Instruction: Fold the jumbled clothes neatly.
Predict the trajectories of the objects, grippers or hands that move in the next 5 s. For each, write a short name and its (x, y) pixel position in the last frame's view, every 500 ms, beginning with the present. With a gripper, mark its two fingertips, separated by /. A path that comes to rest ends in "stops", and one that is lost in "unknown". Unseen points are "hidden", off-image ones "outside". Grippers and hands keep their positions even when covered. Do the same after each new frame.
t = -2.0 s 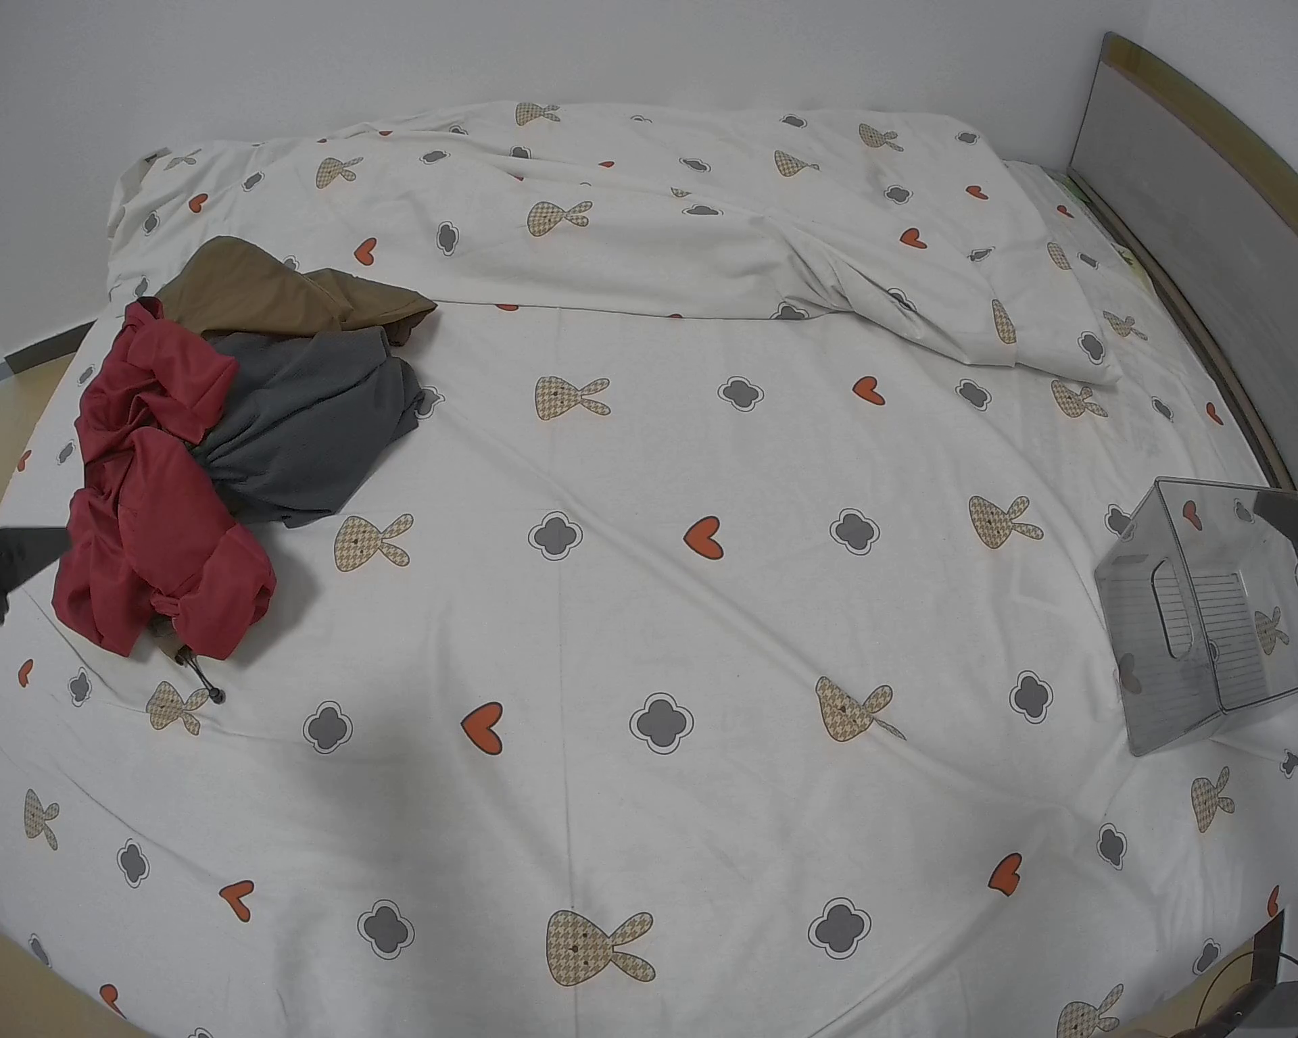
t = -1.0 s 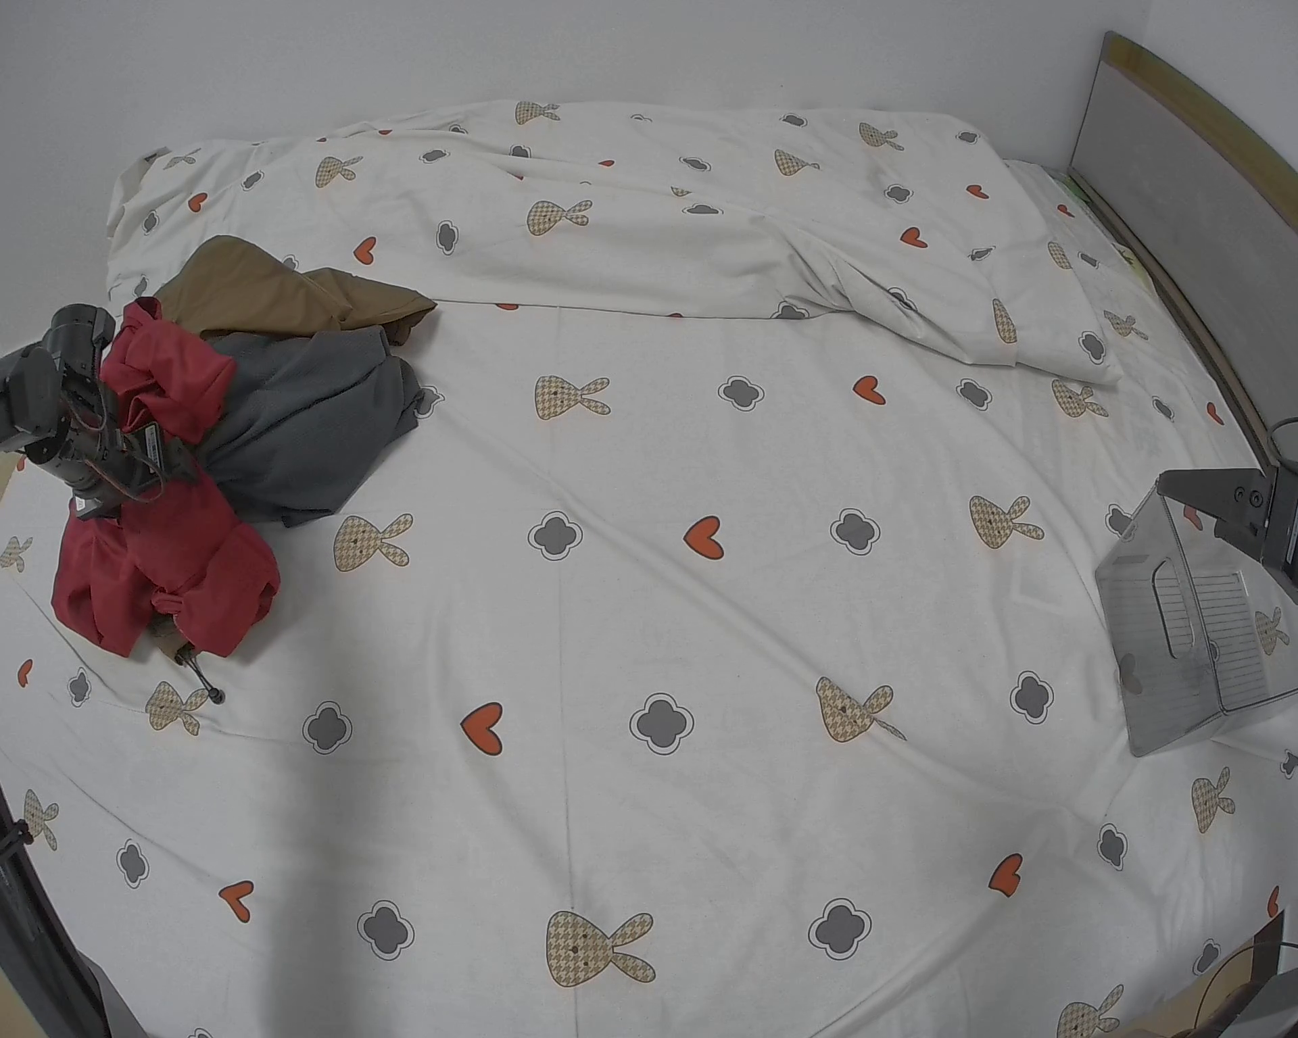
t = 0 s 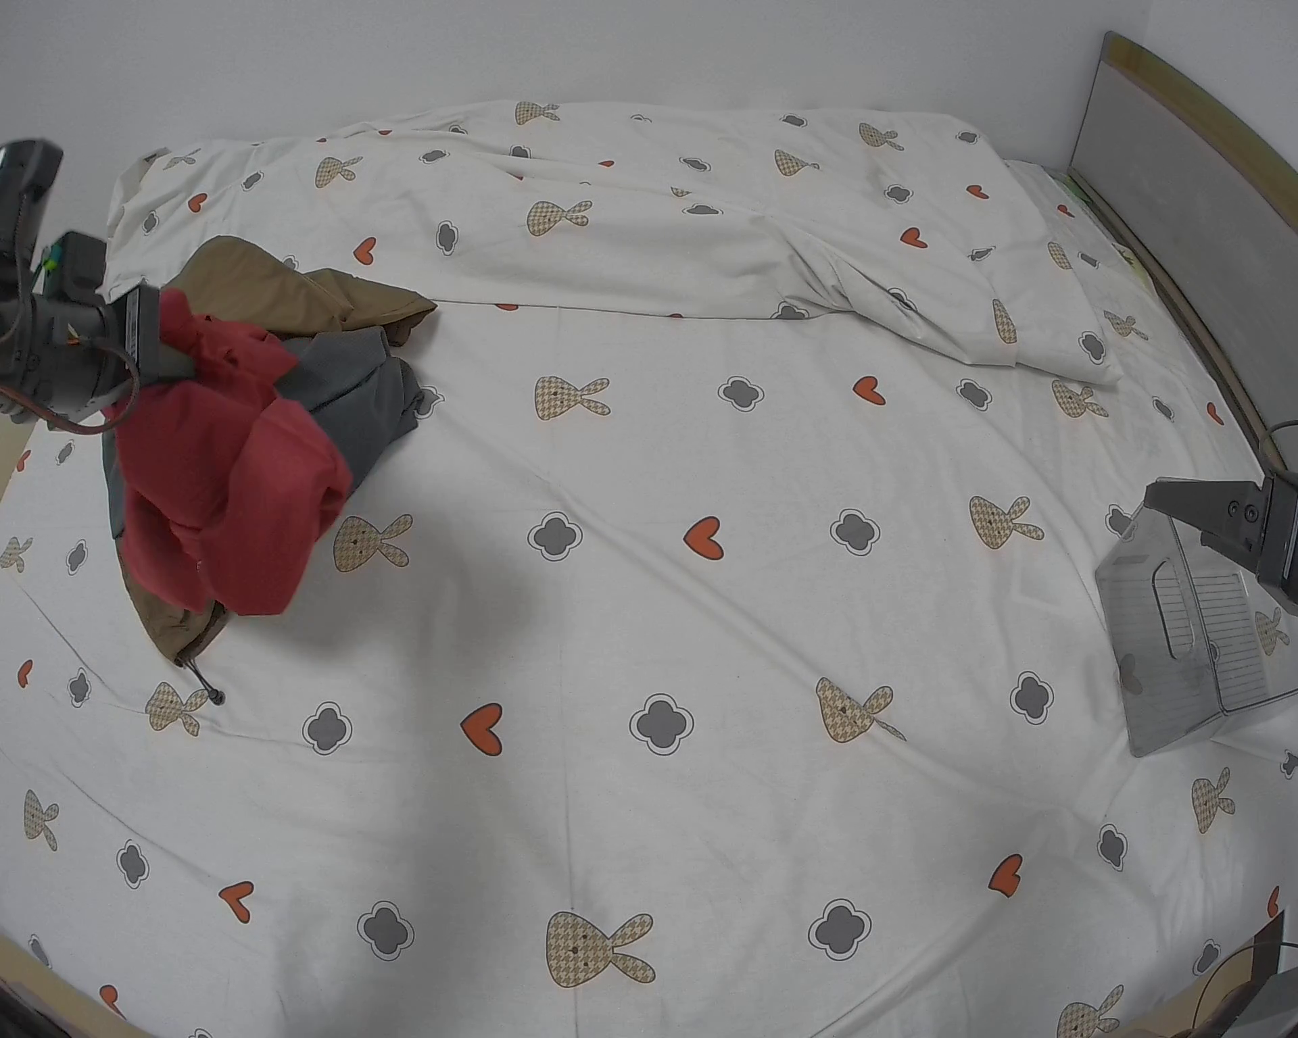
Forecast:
red shirt: (223, 462) (321, 542) (451, 687) (568, 744) (590, 750) (594, 743) (600, 722) (603, 709) (609, 701) (697, 641) (745, 611)
robot's left gripper: (191, 373)/(198, 369) (278, 370)/(285, 365) (413, 546)/(435, 543) (355, 595)/(483, 595) (191, 568)/(281, 530) (162, 617)/(249, 593) (165, 608)/(252, 593) (176, 623)/(263, 616) (186, 628)/(275, 621) stops
robot's right gripper: (1156, 489)/(1210, 535) (1137, 514)/(1191, 553) (1072, 582)/(1136, 600) (1051, 611)/(1119, 622) (903, 708)/(998, 687) (644, 780)/(775, 739) (622, 792)/(753, 750) (645, 778)/(775, 738) (705, 727)/(737, 719) (892, 553)/(900, 554) (950, 534)/(966, 536)

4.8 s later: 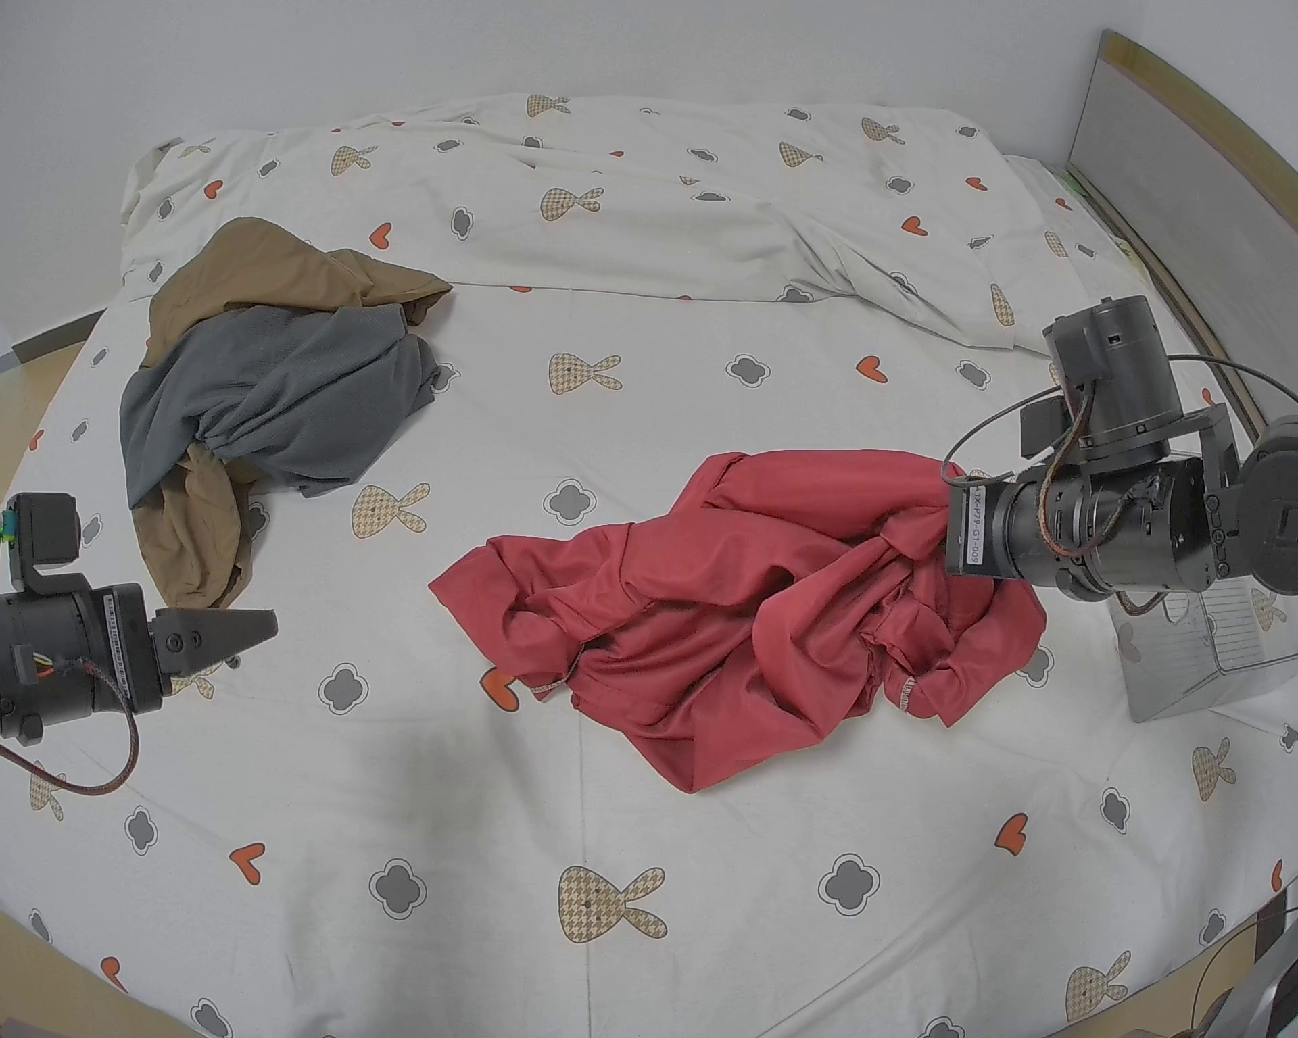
red shirt: (750, 604) (740, 619) (740, 620) (740, 621) (747, 632) (781, 671) (815, 710) stops
robot's left gripper: (186, 624)/(275, 615) (193, 632)/(283, 624) (193, 630)/(284, 622) (185, 622)/(274, 614) (184, 622)/(273, 614) (185, 622)/(273, 615) (190, 629)/(279, 623) (282, 665)/(360, 667) (419, 696)/(477, 674) (492, 654)/(547, 628) (529, 579)/(532, 577)
robot's right gripper: (947, 530)/(955, 531) (915, 534)/(1026, 546) (819, 583)/(948, 556) (752, 595)/(876, 553) (823, 683)/(901, 655) (977, 764)/(985, 761) (976, 824)/(1044, 795) (927, 699)/(1047, 674) (1016, 620)/(1122, 617) (1055, 587)/(1154, 594) (1056, 593)/(1154, 599)

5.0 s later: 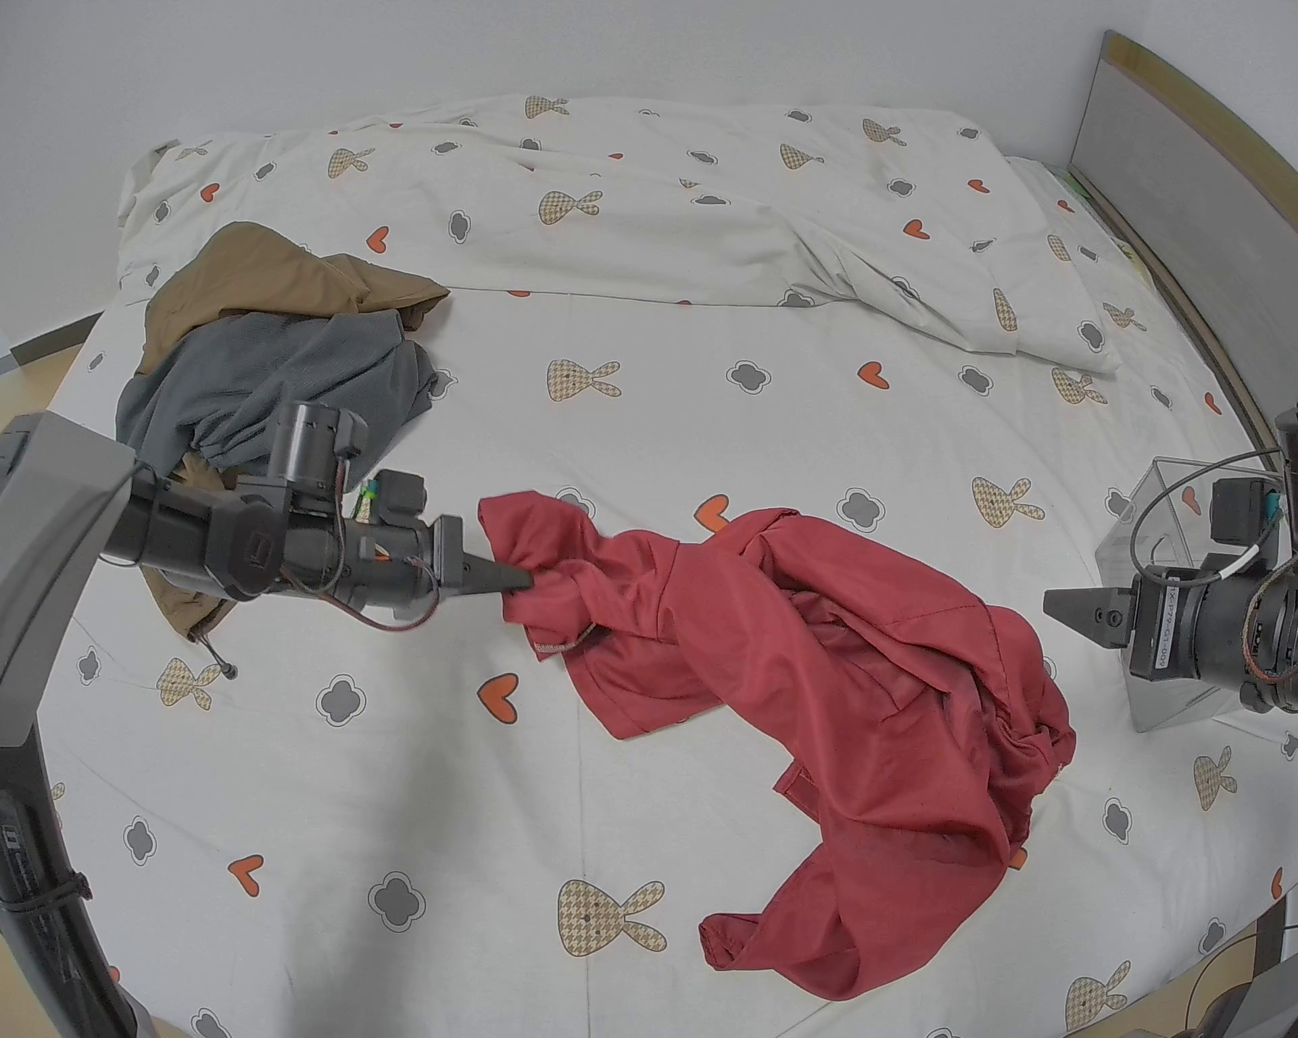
red shirt: (819, 706) (734, 618) (661, 588) (643, 588) (633, 586) (637, 584) (677, 551) (669, 505) (651, 435) (632, 368) (615, 333)
robot's left gripper: (529, 579)/(532, 577) (392, 325)/(394, 322) (302, 267)/(305, 264) (263, 318)/(266, 315) (248, 339)/(250, 335) (245, 354)/(247, 352) (205, 362)/(208, 360) (141, 322)/(144, 318) (79, 266)/(82, 262) (22, 205)/(25, 201) outside
robot's right gripper: (1056, 593)/(1154, 599) (1054, 600)/(1152, 605) (1016, 644)/(1120, 639) (904, 695)/(1008, 695) (900, 702)/(981, 708) (917, 589)/(928, 592) (1062, 412)/(1071, 419) (1120, 339)/(1129, 347) (1181, 257)/(1189, 268) (1244, 195)/(1250, 208) (1293, 167)/(1297, 181)

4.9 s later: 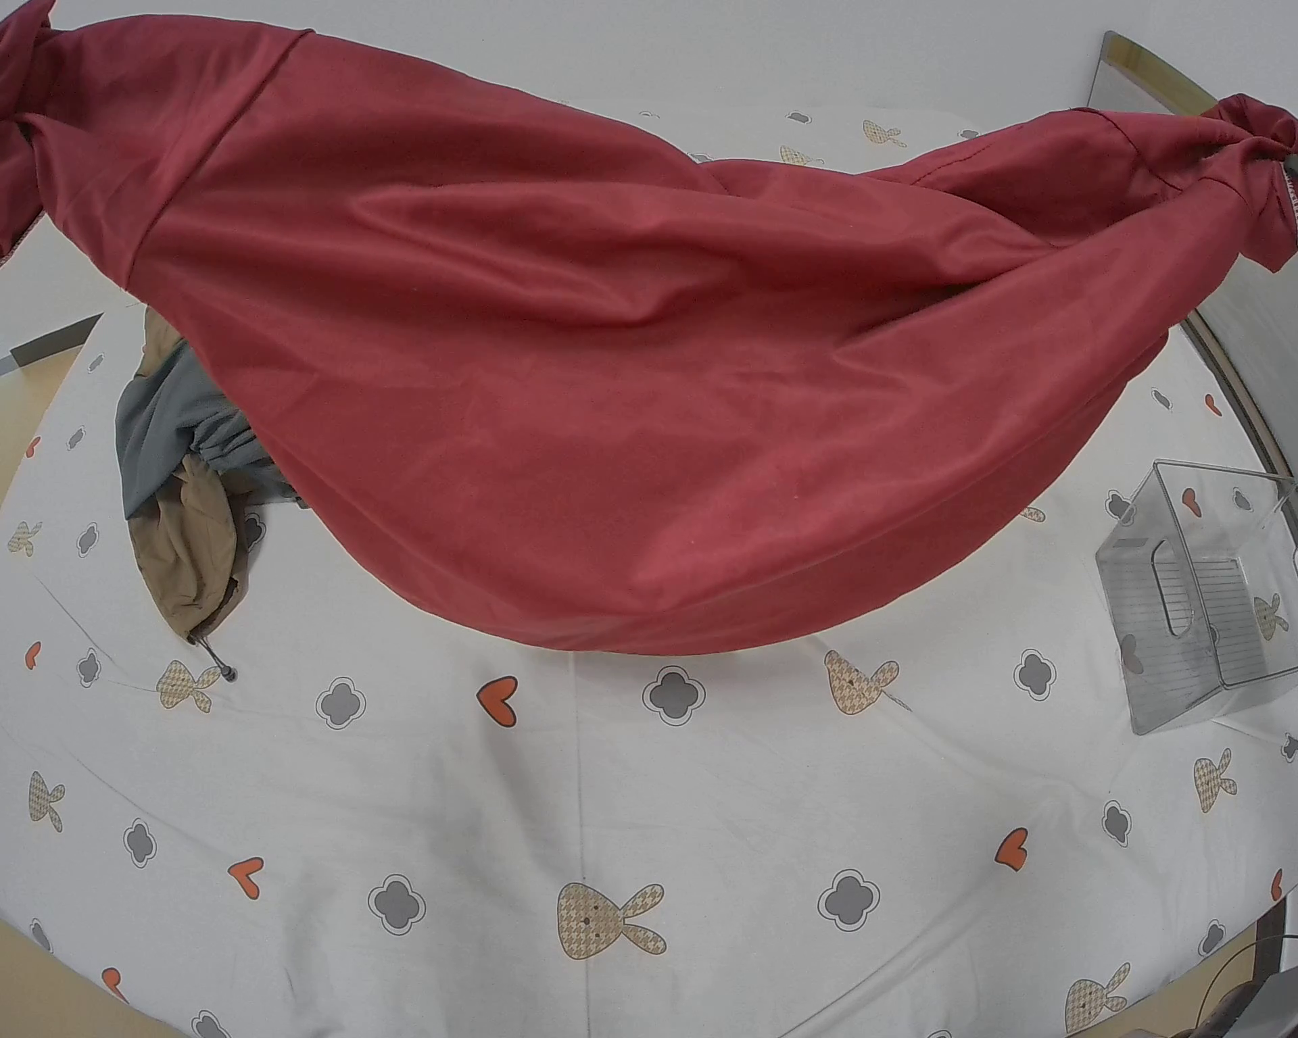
red shirt: (614, 322) (617, 377) (590, 420) (599, 601) (630, 739) (649, 788) (649, 797) (649, 805) stops
robot's left gripper: outside outside/(1, 191) outside/(2, 274) (25, 499)/(28, 497) (99, 746)/(102, 745) (83, 789)/(148, 801) (133, 690)/(180, 703) (252, 599)/(262, 602) (304, 638)/(322, 632) (357, 674)/(379, 670) (374, 687)/(397, 679)
robot's right gripper: (1292, 160)/(1297, 175) (1242, 180)/(1248, 193) (1134, 201)/(1143, 212) (1162, 339)/(1171, 349) (1202, 627)/(1209, 631) (1147, 660)/(1215, 685) (993, 572)/(1077, 602) (831, 653)/(919, 658) (814, 713)/(861, 709) (860, 708)/(865, 708) (818, 678)/(867, 669)

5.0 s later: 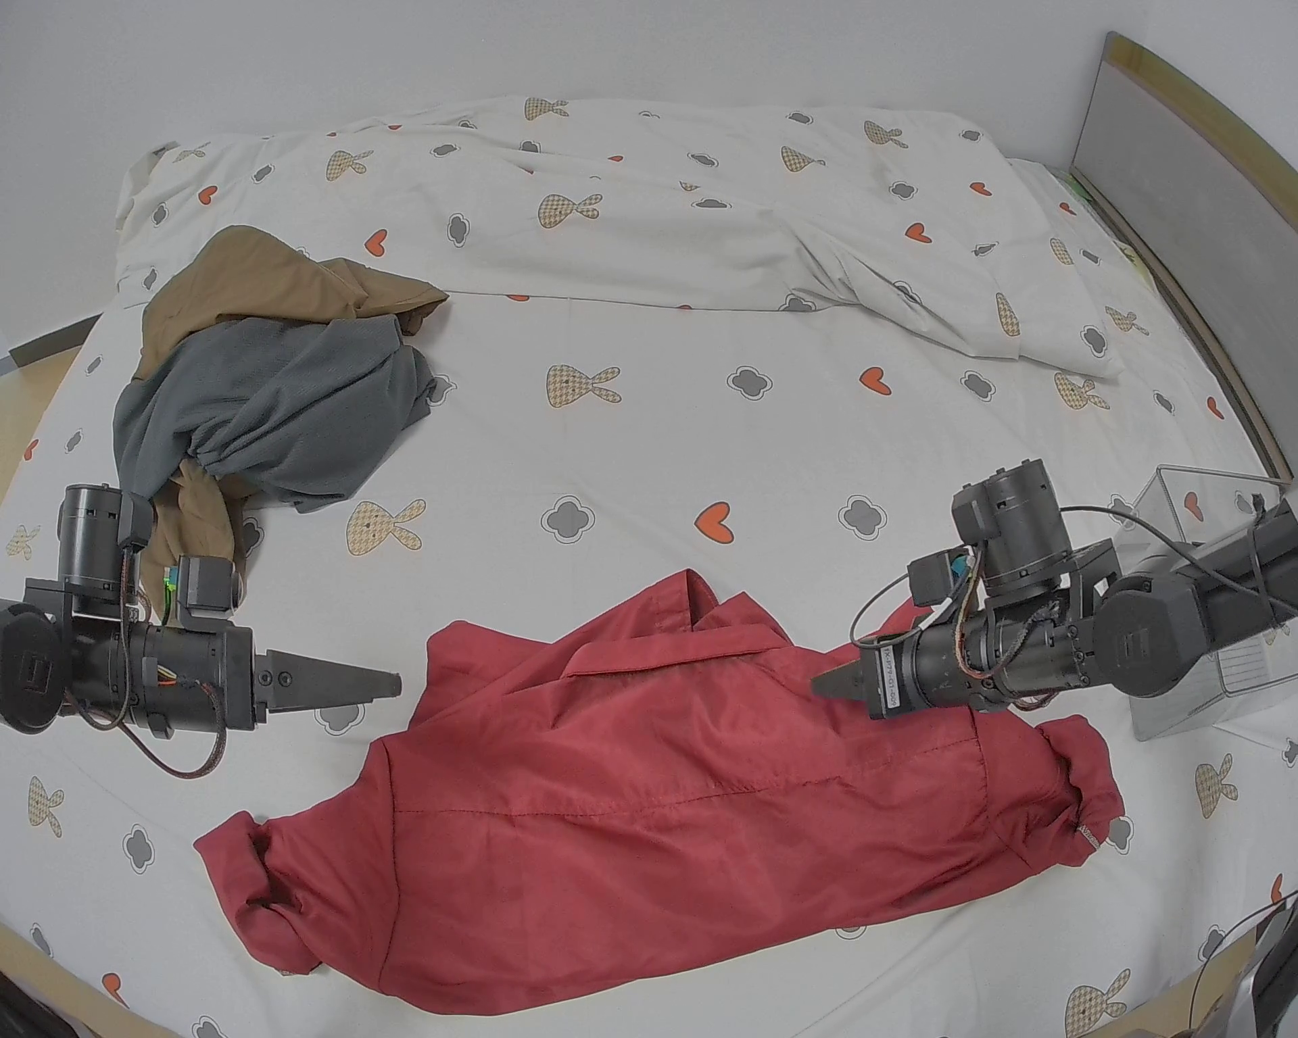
robot's left gripper: (374, 687)/(397, 679) (373, 689)/(397, 682) (373, 693)/(397, 687) (446, 703)/(490, 709) (541, 736)/(601, 760) (582, 772)/(640, 806) (623, 781)/(626, 782) (605, 730)/(671, 733) (565, 697)/(637, 722) (614, 729)/(655, 746) (631, 804)/(634, 806)
robot's right gripper: (818, 678)/(867, 669) (765, 663)/(861, 641) (801, 688)/(807, 686) (862, 775)/(868, 771) (871, 803)/(877, 799) (869, 799)/(875, 795) (867, 804)/(872, 801) (866, 803)/(872, 800) (867, 808)/(872, 804) stops

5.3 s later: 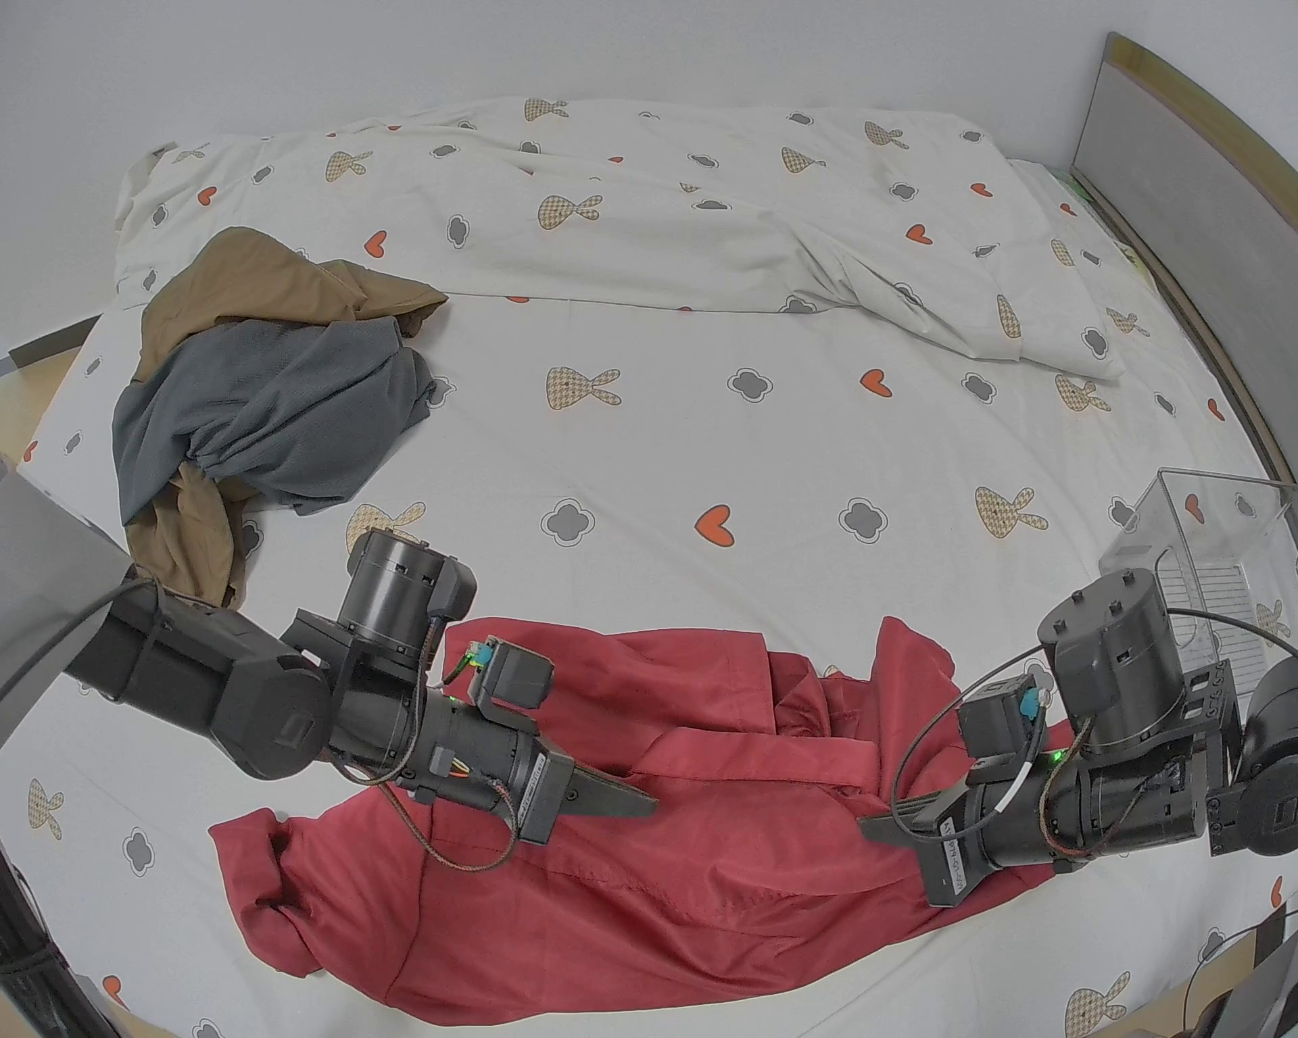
robot's left gripper: (643, 794)/(651, 800) (640, 766)/(699, 814) (668, 767)/(725, 823) (645, 713)/(717, 803) (690, 748)/(731, 805) (678, 745)/(681, 750) (583, 764)/(587, 770) (441, 709)/(445, 712) (397, 693)/(400, 695) (392, 698)/(394, 701) (393, 702)/(395, 705)
robot's right gripper: (866, 819)/(871, 815) (869, 815)/(875, 811) (872, 814)/(878, 810) (872, 813)/(878, 809) (873, 813)/(879, 809) (861, 807)/(906, 782) (854, 760)/(964, 714) (907, 790)/(1019, 737) (899, 696)/(986, 692) (859, 670)/(927, 675) (858, 669)/(872, 672)

